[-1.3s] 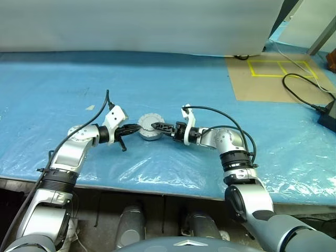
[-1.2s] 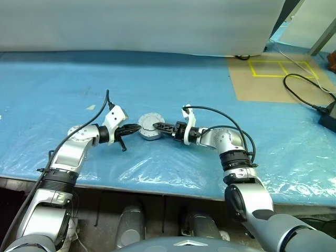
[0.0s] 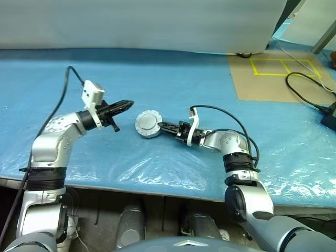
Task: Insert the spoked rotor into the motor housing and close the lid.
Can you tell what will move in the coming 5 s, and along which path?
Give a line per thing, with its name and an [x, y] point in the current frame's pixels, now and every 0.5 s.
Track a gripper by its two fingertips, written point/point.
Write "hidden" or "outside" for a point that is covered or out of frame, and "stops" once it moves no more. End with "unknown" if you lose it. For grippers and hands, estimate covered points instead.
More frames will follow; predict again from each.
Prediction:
round silver motor housing with lid: [149, 124] [148, 111] [146, 101] [146, 100] [145, 101] [145, 102] [145, 103] [146, 102] [147, 101] [130, 96] [95, 100]
left gripper: [134, 102]/[132, 104] [127, 107]/[125, 110] [129, 106]/[127, 111] [138, 98]/[136, 105] [144, 95]/[141, 103] [146, 96]/[143, 104] [147, 96]/[144, 104] [147, 95]/[144, 103] [148, 94]/[145, 102] [131, 88]/[128, 97] [96, 92]/[95, 101]
right gripper: [158, 124]/[160, 130] [158, 111]/[159, 117] [157, 102]/[158, 108] [156, 101]/[158, 108] [156, 101]/[157, 108] [156, 103]/[157, 110] [156, 104]/[157, 111] [157, 103]/[158, 109] [158, 101]/[159, 108] [157, 96]/[158, 105] [156, 95]/[156, 103]

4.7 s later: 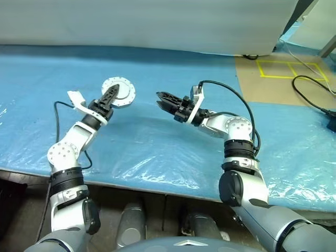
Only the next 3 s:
round silver motor housing with lid: [119, 92] [79, 105] [80, 106] [81, 108] stops
left gripper: [119, 85]/[117, 93] [81, 98]/[80, 106] [76, 86]/[71, 94] [71, 74]/[61, 82] [91, 65]/[76, 67] [117, 92]/[103, 87] [142, 118]/[130, 108]
right gripper: [156, 93]/[156, 102] [155, 96]/[156, 103] [159, 96]/[160, 103] [162, 97]/[164, 102] [171, 93]/[173, 97] [170, 103]/[174, 103] [168, 113]/[175, 108]

